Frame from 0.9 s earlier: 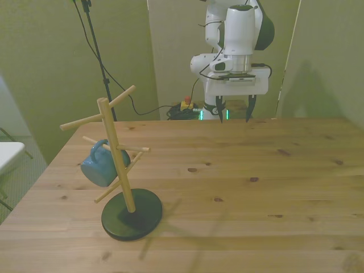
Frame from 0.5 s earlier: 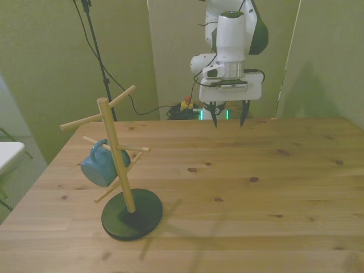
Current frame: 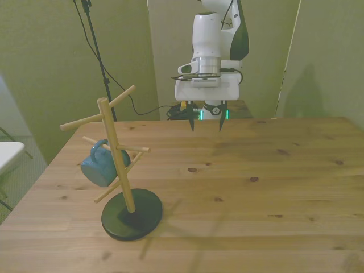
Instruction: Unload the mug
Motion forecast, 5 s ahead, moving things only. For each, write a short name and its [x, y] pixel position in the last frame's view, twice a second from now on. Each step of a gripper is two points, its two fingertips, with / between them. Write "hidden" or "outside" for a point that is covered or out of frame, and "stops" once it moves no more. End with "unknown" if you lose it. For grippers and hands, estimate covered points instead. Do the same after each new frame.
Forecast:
blue mug: [105, 163] [105, 163] [105, 163] [105, 163] [105, 163] [105, 163] [105, 163] [106, 163] [110, 160] [112, 153] [111, 145]
gripper: [197, 128]/[222, 128] [169, 129]/[193, 132] [141, 130]/[165, 134] [117, 137]/[141, 143] [90, 141]/[110, 150] [83, 156]/[105, 166] [83, 153]/[105, 164] [92, 154]/[106, 161] [99, 154]/[104, 156] [104, 149]/[105, 149] [102, 140]/[102, 140]

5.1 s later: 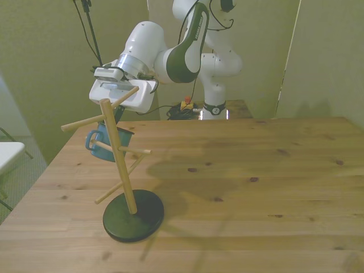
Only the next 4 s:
blue mug: [110, 143] [109, 139] [123, 133] [161, 128] [194, 130] [206, 138] [217, 146] [220, 148] [221, 147]
gripper: [102, 139]/[102, 139] [100, 138]/[100, 138] [108, 131]/[108, 131] [145, 127]/[145, 127] [191, 127]/[191, 127] [204, 128]/[204, 128] [206, 148]/[206, 148] [209, 148]/[209, 148] [207, 146]/[213, 145]

